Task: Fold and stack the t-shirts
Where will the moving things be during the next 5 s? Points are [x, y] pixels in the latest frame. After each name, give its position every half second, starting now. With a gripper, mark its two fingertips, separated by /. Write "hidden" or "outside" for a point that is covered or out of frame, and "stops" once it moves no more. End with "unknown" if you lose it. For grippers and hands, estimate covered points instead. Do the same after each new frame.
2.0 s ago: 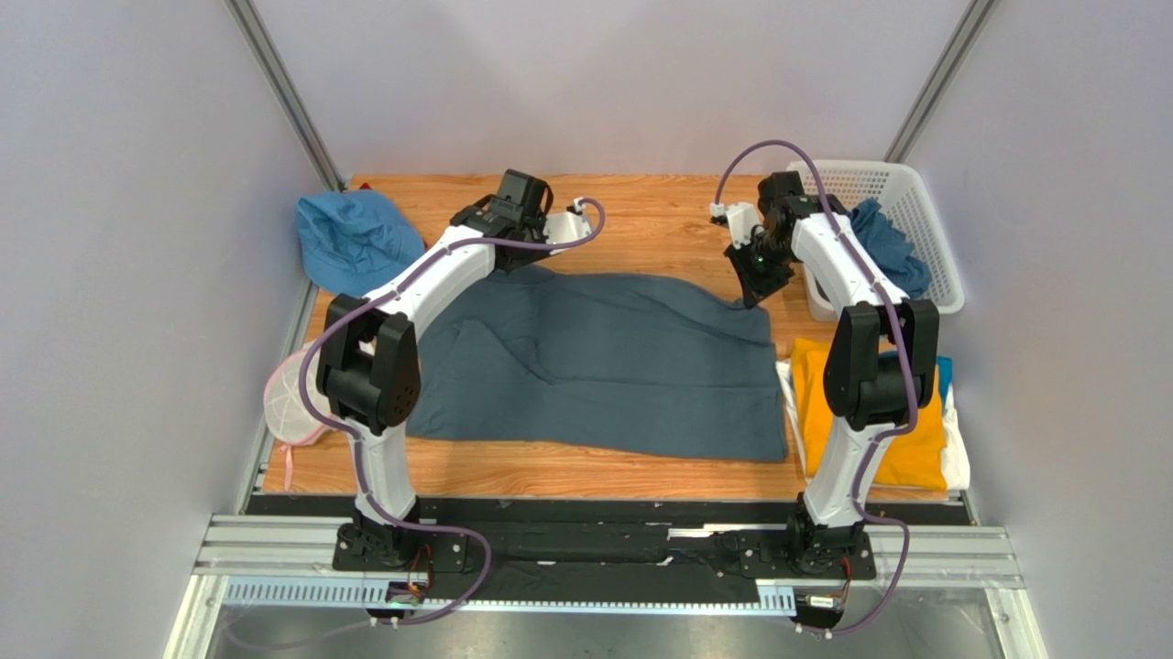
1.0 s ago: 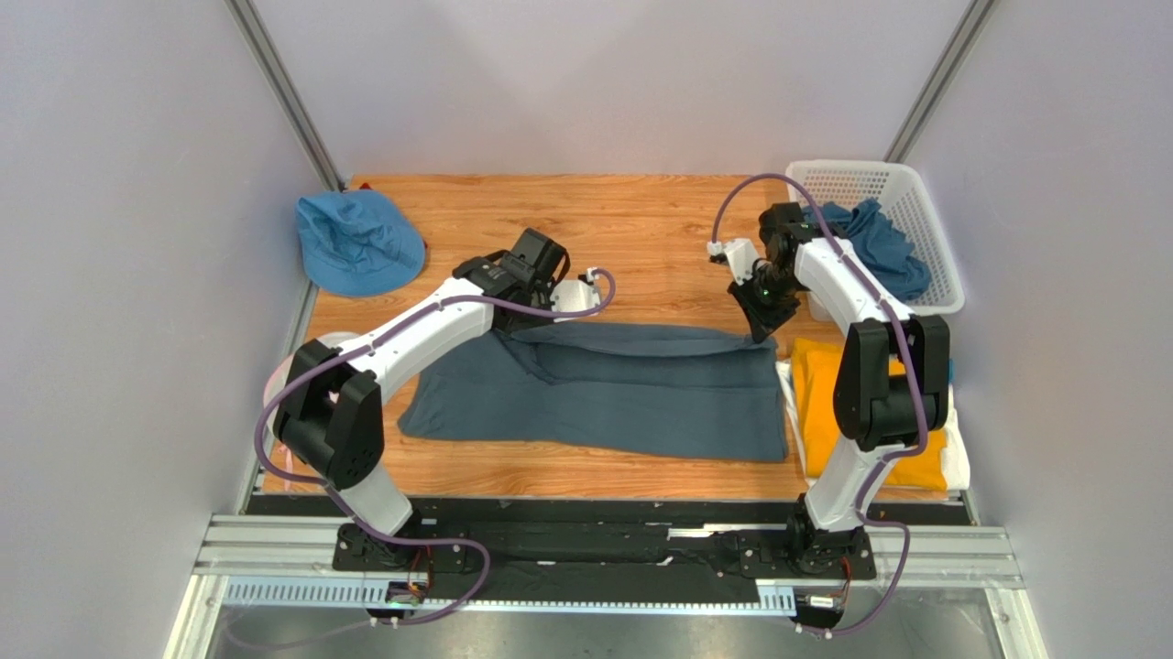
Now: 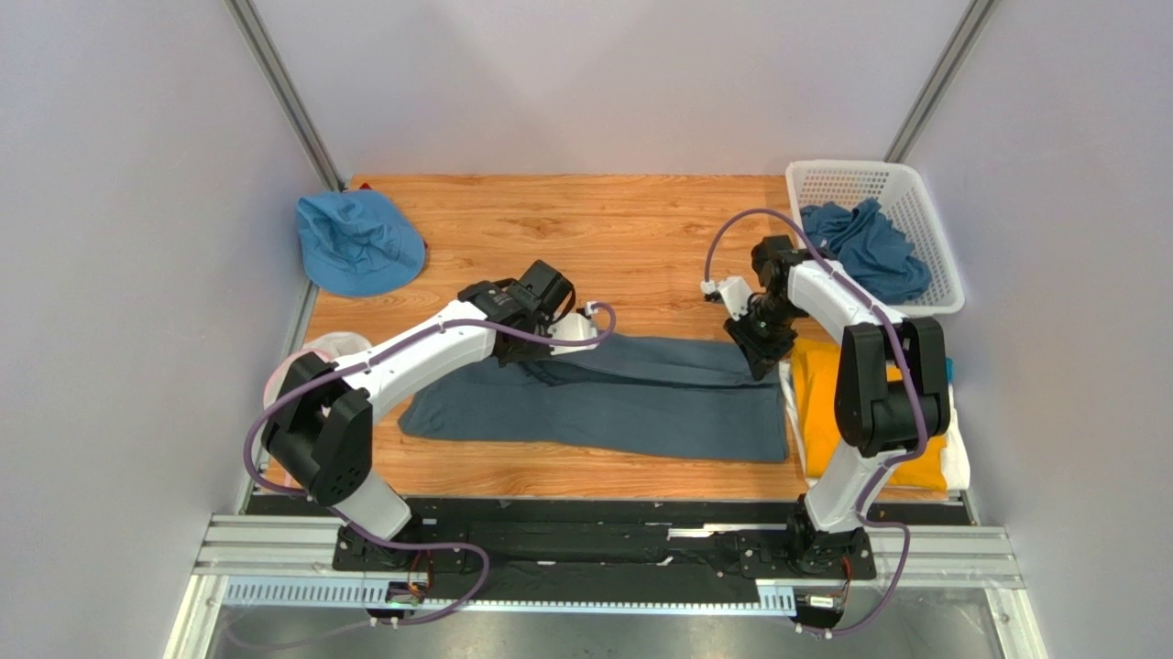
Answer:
robot's left gripper: [506, 345]/[506, 345] [504, 362]/[504, 362] [503, 368]/[503, 368] [501, 379]/[501, 379] [491, 381]/[496, 404] [497, 336]/[512, 376] [494, 329]/[508, 369] [487, 329]/[500, 363] [486, 339]/[494, 360] [490, 352]/[490, 352] [485, 353]/[485, 353]
robot's right gripper: [757, 377]/[760, 375] [753, 384]/[766, 372] [744, 370]/[758, 356] [738, 390]/[752, 377] stops

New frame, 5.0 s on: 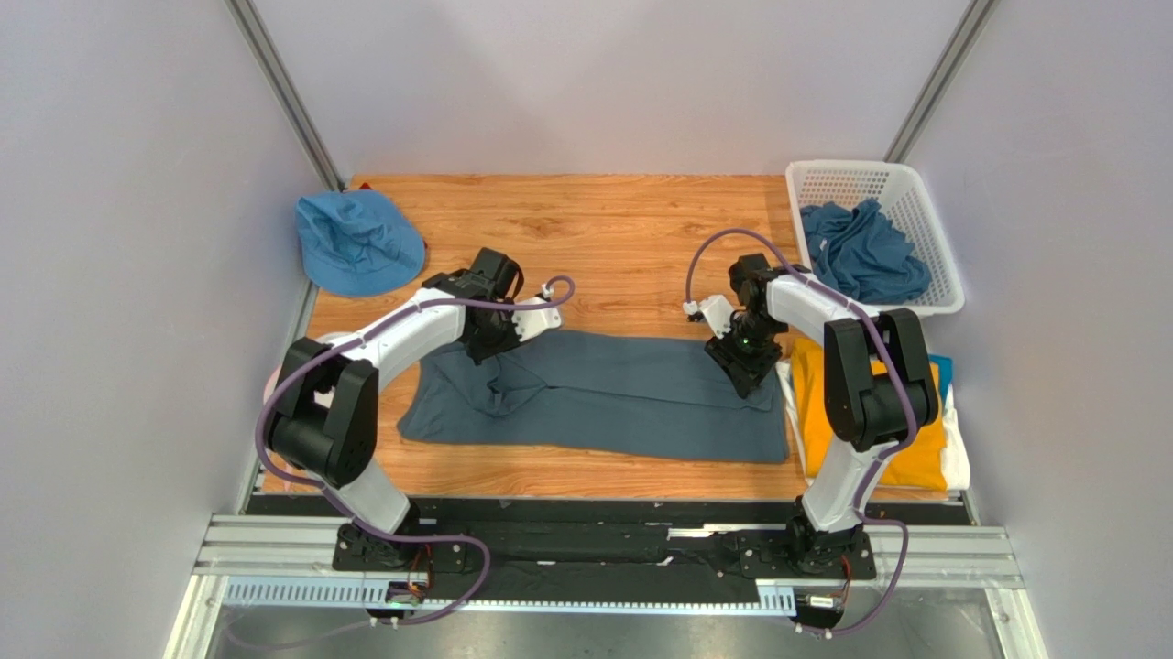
dark blue-grey t-shirt: [590, 392] [590, 392] [590, 392] [590, 392] [590, 392] [590, 393] [590, 394] [590, 394] [590, 394] [592, 390] [610, 368]
robot's left gripper: [486, 354]/[486, 354] [460, 373]/[460, 373] [438, 396]/[438, 396] [423, 396]/[430, 425] [432, 383]/[440, 414] [471, 370]/[478, 399] [509, 385]/[513, 415] [505, 368]/[512, 401] [497, 357]/[506, 392] [499, 350]/[508, 383] [510, 300]/[519, 331]
robot's right gripper: [743, 395]/[753, 385] [743, 395]/[753, 385] [742, 396]/[752, 385] [740, 398]/[750, 386] [740, 398]/[750, 387] [741, 402]/[751, 390] [742, 402]/[754, 389] [729, 398]/[752, 370] [703, 402]/[728, 363] [697, 399]/[718, 358] [686, 405]/[703, 360]

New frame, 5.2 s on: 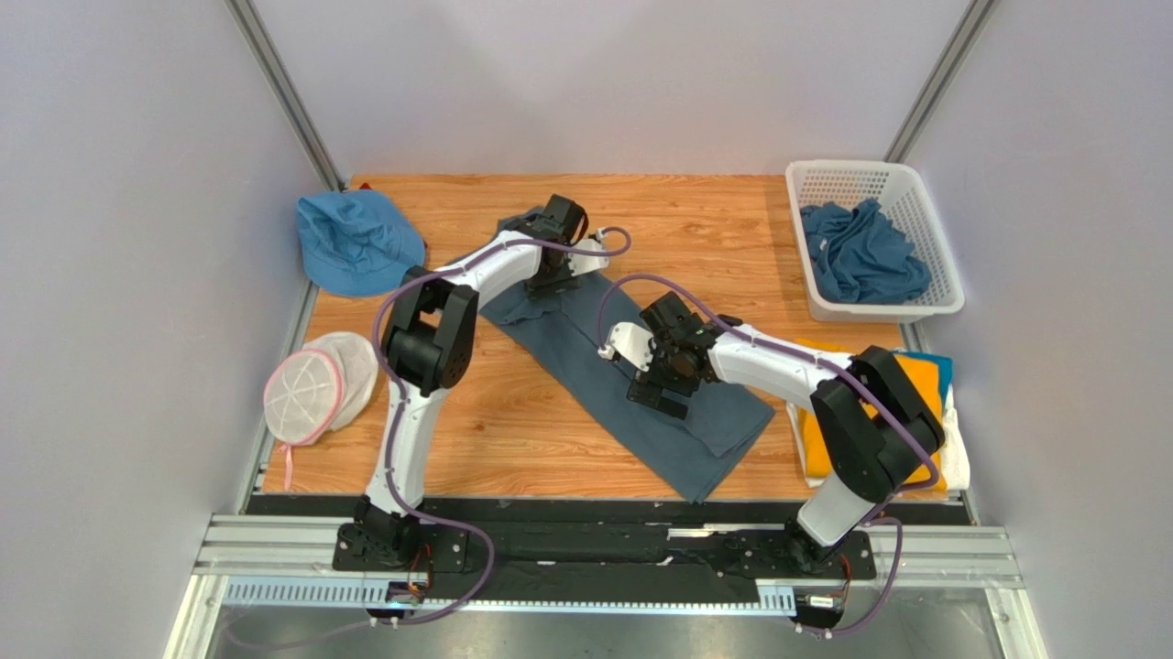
dark blue-grey t-shirt: [619, 357] [610, 328] stops
robot's left gripper: [522, 260]/[530, 290] [560, 211]/[563, 241] [588, 196]/[587, 226] [601, 193]/[600, 224] [560, 131]/[572, 176] [526, 346]/[531, 390] [550, 423]/[551, 461] [550, 444]/[550, 479] [561, 443]/[561, 474] [565, 442]/[565, 456] [571, 450]/[571, 450]
robot's right gripper: [670, 408]/[685, 362] [625, 400]/[635, 354] [591, 412]/[595, 365] [593, 421]/[597, 373] [604, 395]/[616, 341] [672, 443]/[687, 391] [675, 484]/[681, 435] [670, 489]/[673, 442] [684, 490]/[689, 446] [691, 490]/[695, 447] [702, 493]/[704, 450]

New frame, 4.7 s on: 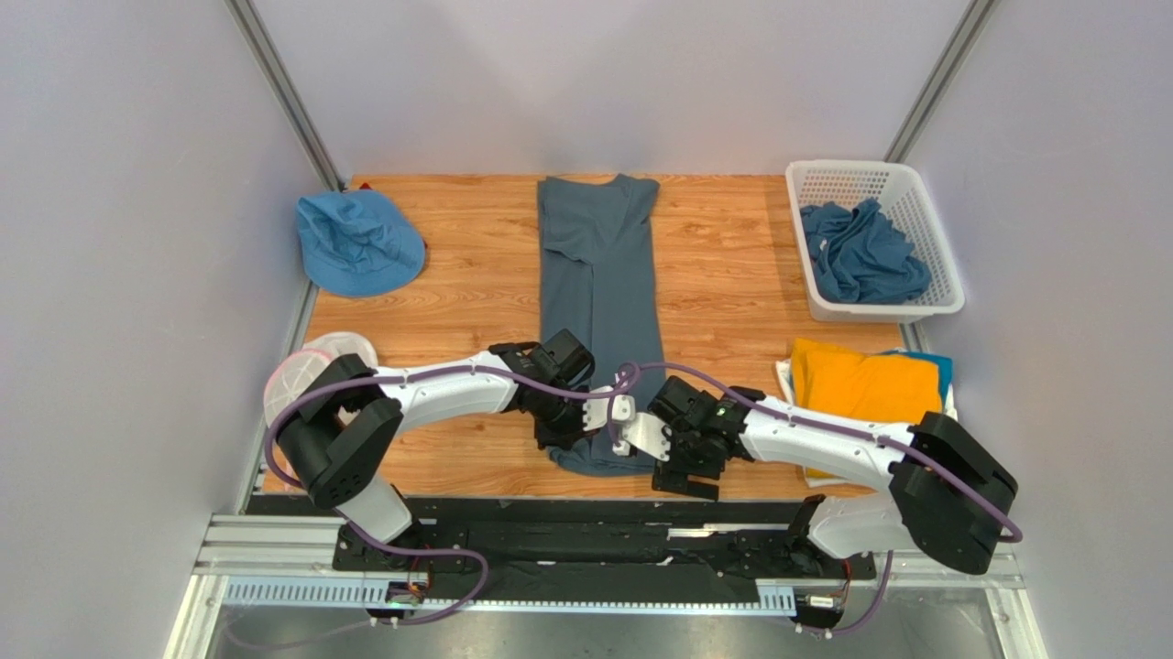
dark blue-grey t-shirt: [601, 328] [601, 328] [601, 328] [601, 328] [601, 328] [601, 328] [601, 326] [598, 312] [596, 303] [596, 285] [596, 277]
robot's left gripper: [568, 449]/[568, 449] [568, 451]/[568, 451] [568, 451]/[568, 451] [567, 449]/[567, 449] [556, 450]/[556, 450] [556, 450]/[556, 450] [555, 447]/[555, 447] [554, 422]/[554, 422] [547, 410]/[547, 410] [552, 347]/[552, 347] [550, 306]/[550, 306]
robot's right gripper: [695, 491]/[698, 448] [701, 490]/[701, 447] [666, 457]/[667, 413] [671, 468]/[669, 424] [664, 473]/[662, 432] [658, 476]/[655, 451] [657, 461]/[657, 461] [657, 439]/[657, 439] [658, 425]/[658, 425] [658, 359]/[658, 359] [645, 318]/[645, 318]

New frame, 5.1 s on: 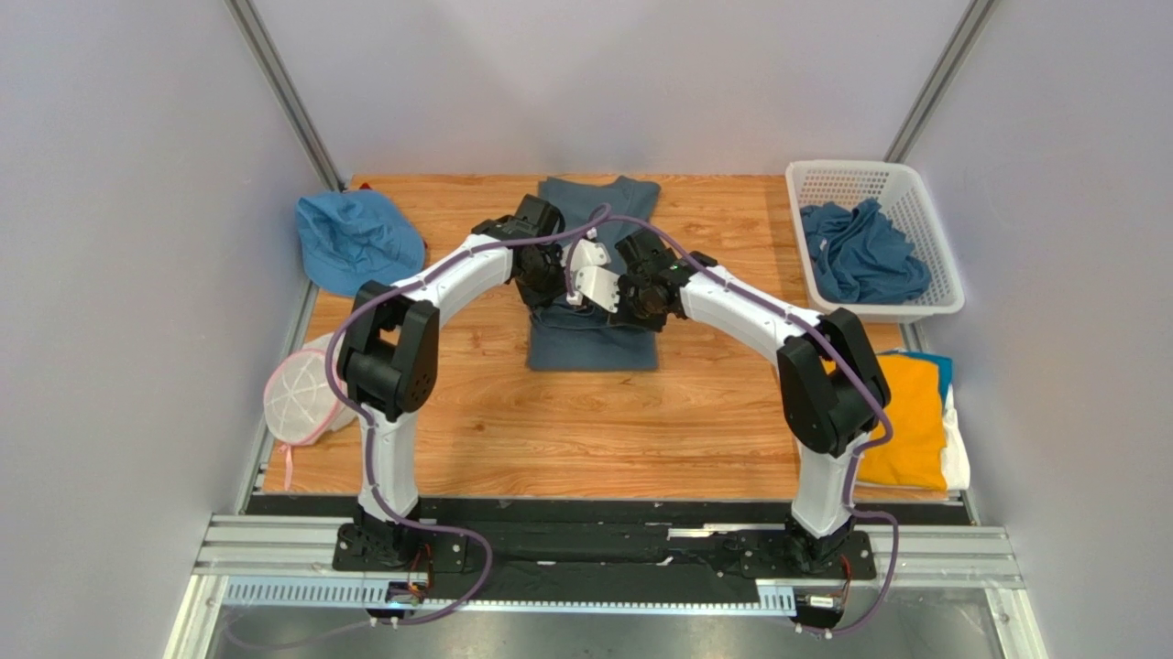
robot's left gripper: [551, 306]/[551, 306] [559, 302]/[559, 302] [558, 295]/[558, 295] [561, 281]/[561, 281] [557, 263]/[560, 269] [537, 238]/[556, 265] [500, 229]/[524, 257] [474, 223]/[501, 250] [462, 232]/[489, 259] [462, 238]/[490, 264] [463, 248]/[490, 274]
robot's right gripper: [641, 320]/[641, 320] [636, 314]/[636, 314] [640, 309]/[640, 309] [639, 298]/[641, 287] [639, 291]/[644, 271] [633, 281]/[638, 260] [661, 279]/[672, 258] [645, 301]/[655, 278] [618, 304]/[627, 280] [611, 309]/[619, 286] [618, 291]/[627, 268]

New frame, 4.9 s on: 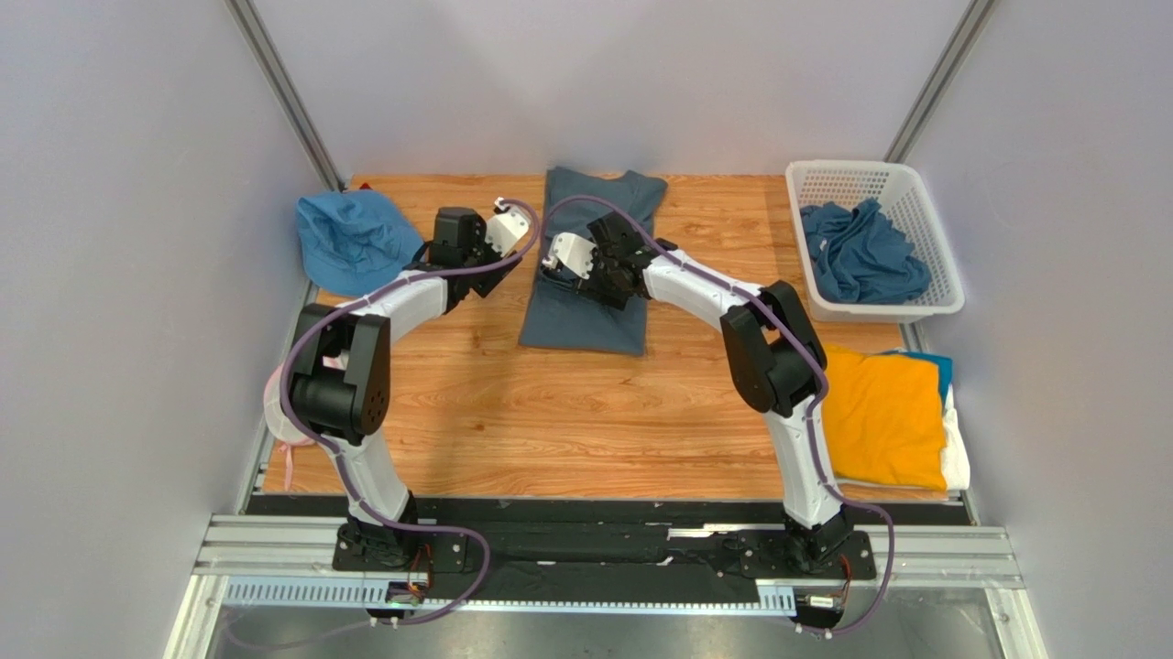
dark blue-grey t-shirt: [594, 262] [594, 262] [594, 262] [594, 262] [594, 262] [594, 262] [594, 262] [594, 264] [594, 302] [593, 323] [597, 316]
robot's left gripper: [463, 246]/[490, 272] [462, 249]/[489, 275] [501, 249]/[525, 280] [509, 290]/[529, 319] [512, 314]/[531, 342] [523, 325]/[540, 353] [524, 329]/[538, 351] [535, 342]/[535, 342] [526, 382]/[526, 382] [512, 415]/[512, 415] [517, 364]/[517, 364]
robot's right gripper: [614, 296]/[622, 273] [636, 270]/[645, 247] [648, 282]/[659, 259] [648, 347]/[660, 314] [639, 365]/[648, 335] [634, 366]/[642, 337] [632, 358]/[636, 341] [637, 349]/[637, 349] [636, 391]/[636, 391] [628, 430]/[628, 430] [641, 381]/[641, 381]

